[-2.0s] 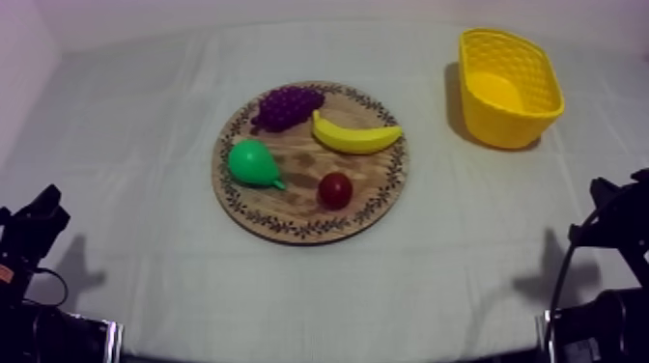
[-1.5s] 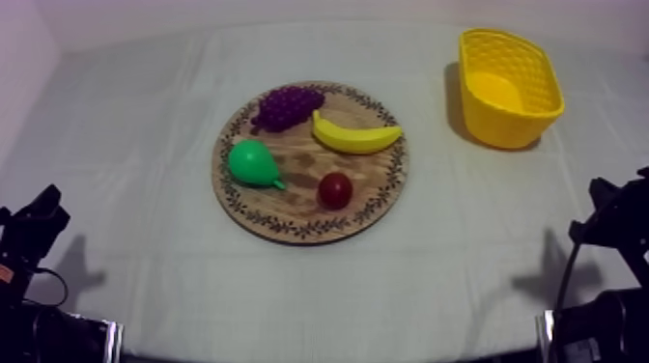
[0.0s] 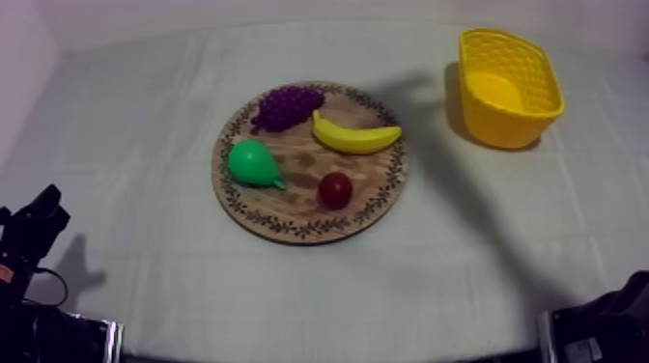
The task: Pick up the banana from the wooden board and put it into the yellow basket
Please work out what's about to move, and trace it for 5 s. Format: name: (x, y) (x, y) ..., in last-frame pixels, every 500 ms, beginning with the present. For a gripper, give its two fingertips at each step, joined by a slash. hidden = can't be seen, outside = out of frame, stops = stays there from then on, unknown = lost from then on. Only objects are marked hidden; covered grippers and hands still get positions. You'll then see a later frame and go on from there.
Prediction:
yellow toy banana: (355, 138) (355, 138) (355, 138) (355, 138) (355, 138) (355, 138) (355, 138) (355, 138) (356, 134) (363, 114) (390, 86)
robot's right gripper: outside (414, 50)/(415, 48) (393, 75)/(392, 67) (377, 102)/(376, 89) (369, 102)/(370, 47) (372, 115)/(372, 56) (364, 141)/(366, 87) (349, 176)/(349, 126) (339, 164)/(344, 126) (344, 156)/(347, 135) (371, 102)/(376, 80)

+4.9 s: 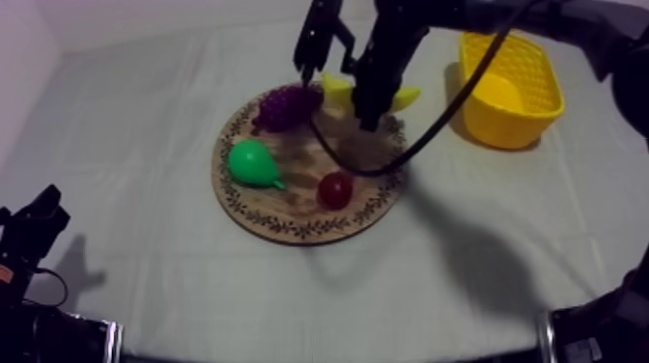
yellow toy banana: (369, 98) (474, 38) (537, 14) (535, 40) (521, 63) (515, 78) (508, 87) (499, 94) stops
robot's right gripper: (359, 118)/(364, 96) (446, 5)/outside (500, 3)/outside (515, 33)/(536, 31) (496, 58)/(516, 55) (489, 74)/(509, 71) (485, 78)/(506, 75) (492, 72)/(503, 70) (518, 28)/(521, 28) (599, 84)/(600, 84) (580, 185)/(580, 186)

